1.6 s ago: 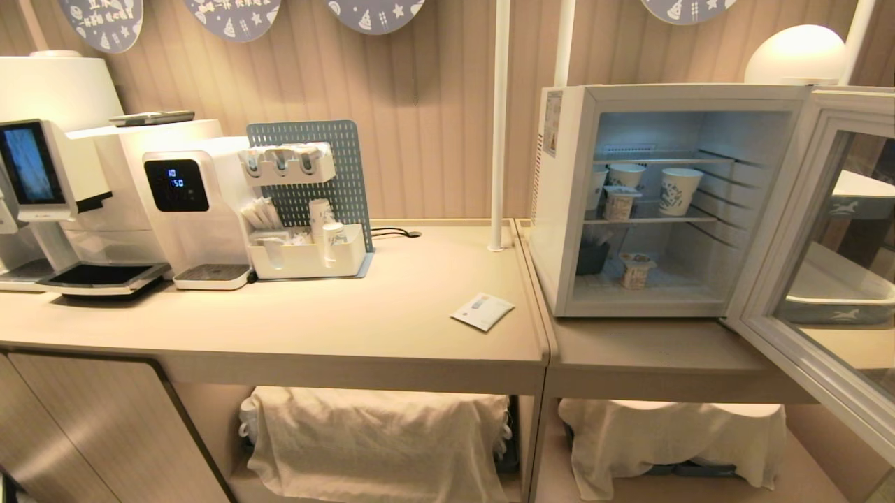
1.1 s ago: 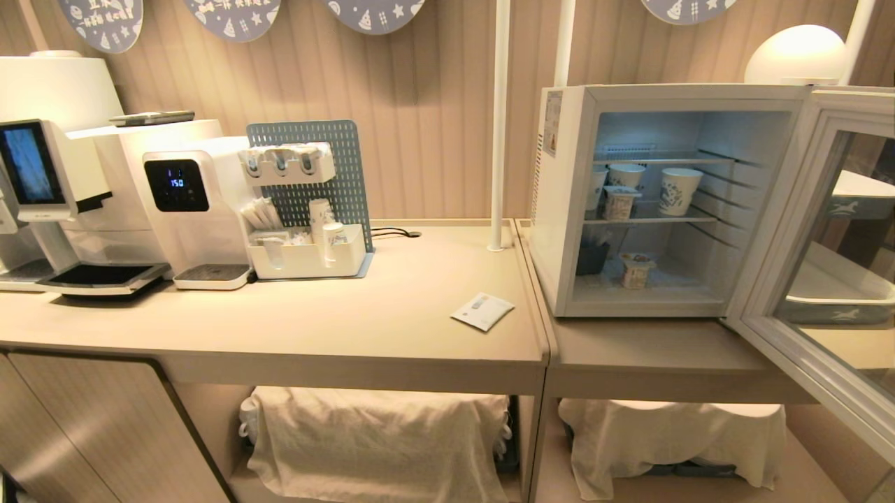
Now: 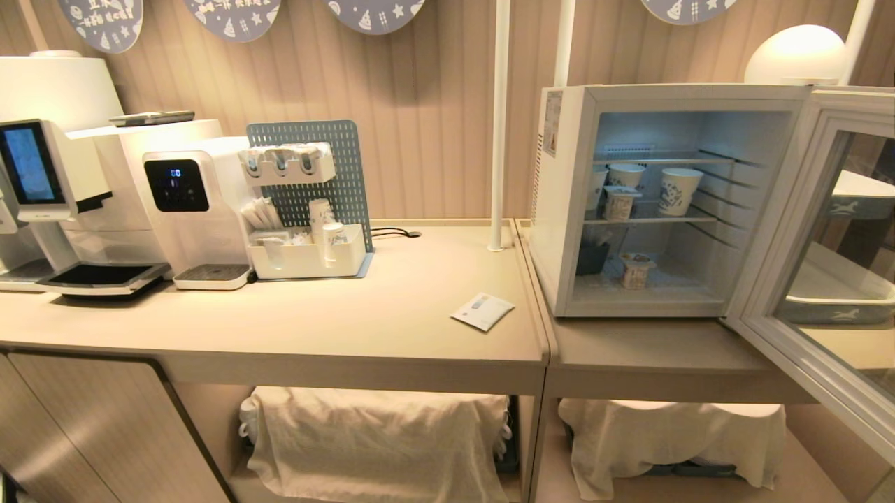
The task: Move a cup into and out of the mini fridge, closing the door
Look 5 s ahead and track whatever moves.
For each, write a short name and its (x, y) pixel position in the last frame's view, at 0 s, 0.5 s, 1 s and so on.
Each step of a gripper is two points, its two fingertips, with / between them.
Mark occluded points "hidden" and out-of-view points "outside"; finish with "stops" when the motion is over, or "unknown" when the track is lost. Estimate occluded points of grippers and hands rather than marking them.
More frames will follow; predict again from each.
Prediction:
white yogurt cup with printed lid: (620, 204) (620, 205) (620, 205) (630, 211) (642, 218) (656, 226) (680, 239) (699, 249) stops
white yogurt cup with printed lid: (636, 271) (637, 272) (638, 272) (648, 282) (659, 292) (673, 304) (695, 323) (713, 339) stops
robot's left gripper: outside outside outside outside outside outside outside outside outside (45, 479)/(48, 478) outside

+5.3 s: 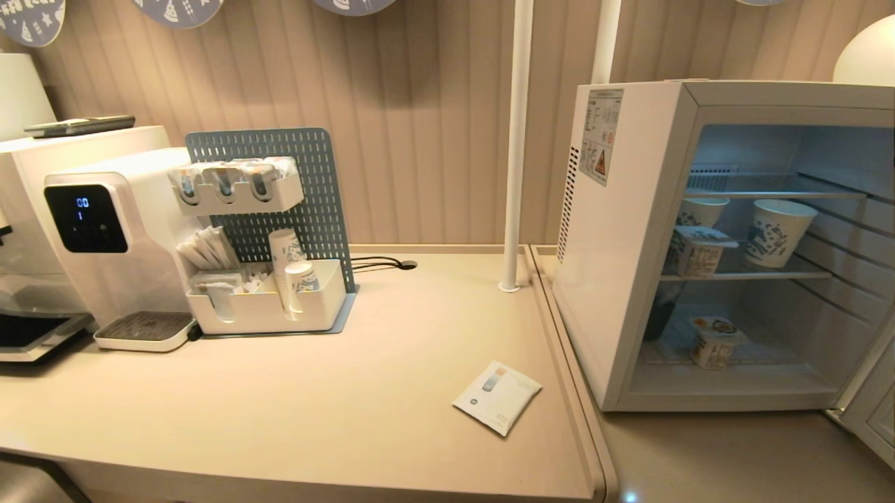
robot's right gripper: outside outside outside (778, 362)/(780, 361) (709, 263)/(711, 262) (688, 268)/(719, 268) (670, 267)/(722, 267) (657, 267)/(716, 266) (651, 264)/(712, 263) (666, 267)/(696, 267) (678, 266)/(701, 266)

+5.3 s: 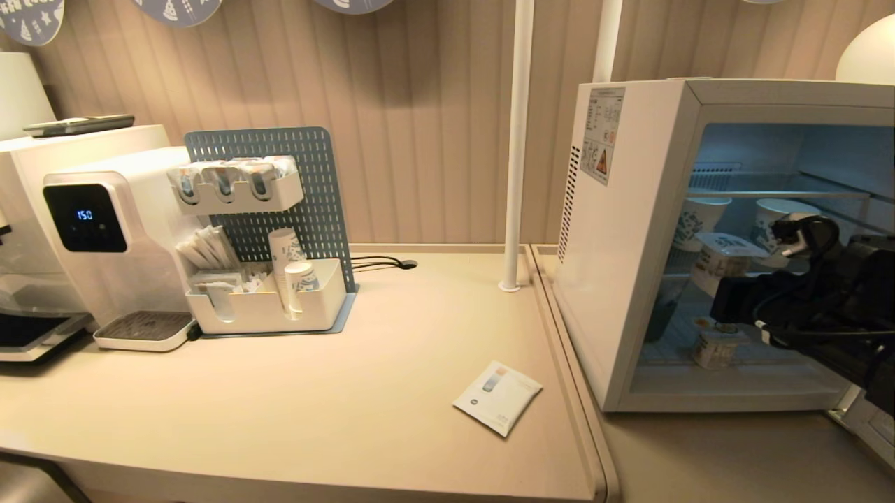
white yogurt cup with printed lid: (723, 263) (785, 273) (848, 283) hidden hidden hidden (789, 6) (755, 34) (742, 46) stops
robot's right gripper: (692, 278)/(716, 277) (717, 289)/(742, 288) (770, 295)/(798, 292) outside outside outside (756, 28)/(786, 29) (715, 65)/(743, 65) (694, 95)/(725, 95) (690, 93)/(748, 93) (712, 77)/(787, 78)

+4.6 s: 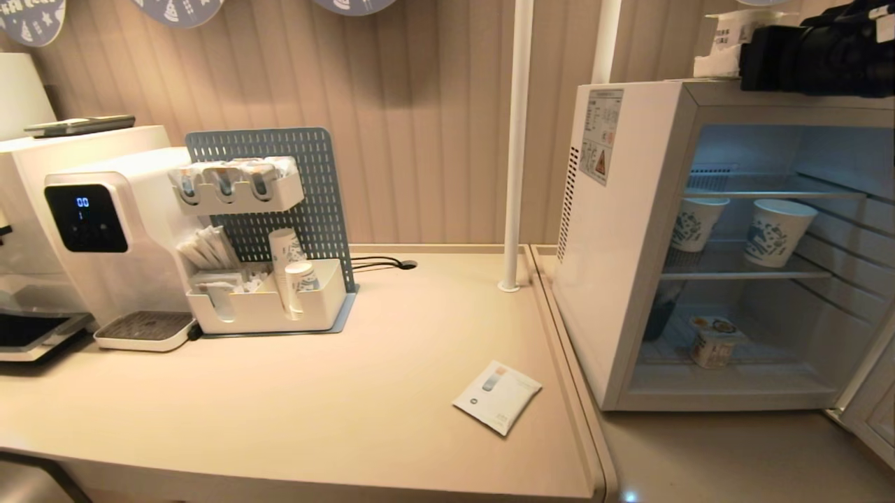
robot's right gripper: (692, 88)/(754, 88) (720, 70)/(799, 72) (785, 47)/(874, 52) outside outside outside outside outside outside outside outside

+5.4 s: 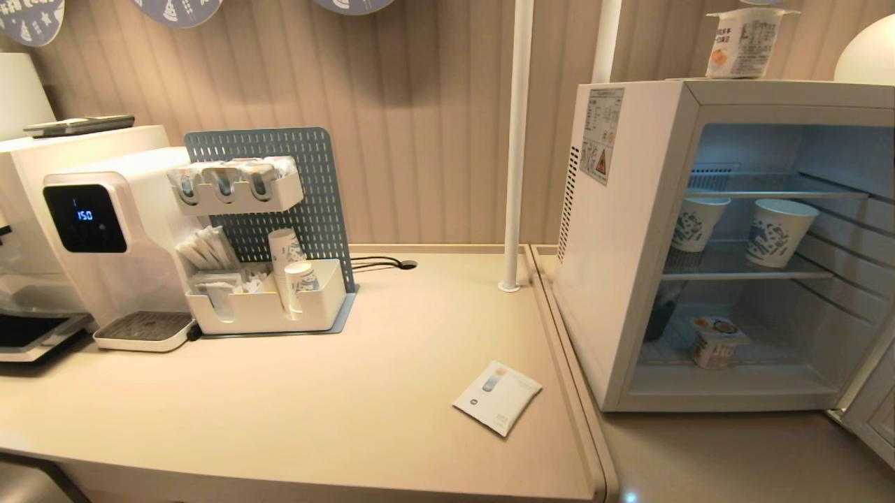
robot's right gripper: outside outside (885, 490)/(887, 489) (788, 411)/(790, 411) (747, 370)/(750, 370) (726, 359)/(728, 359) (704, 353)/(745, 355) (689, 352)/(745, 355) (679, 342)/(739, 344) (673, 339)/(733, 341) (687, 342)/(718, 343)

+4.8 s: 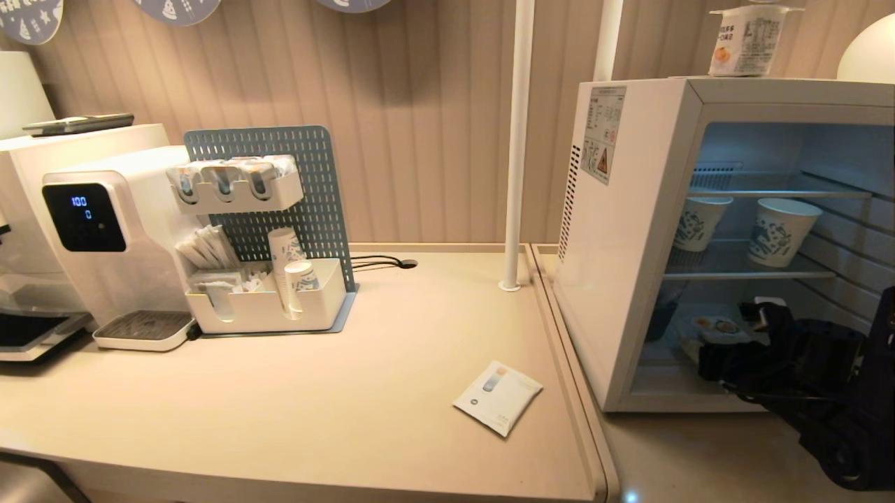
white yogurt cup with printed lid: (716, 342) (724, 344) (744, 351) (805, 343) (866, 334) hidden hidden hidden hidden hidden hidden
robot's right gripper: (679, 340)/(724, 342) (697, 343)/(718, 344) (715, 350)/(736, 350) (743, 353)/(767, 353) (803, 333)/(831, 332) outside/(675, 214) outside outside outside stops

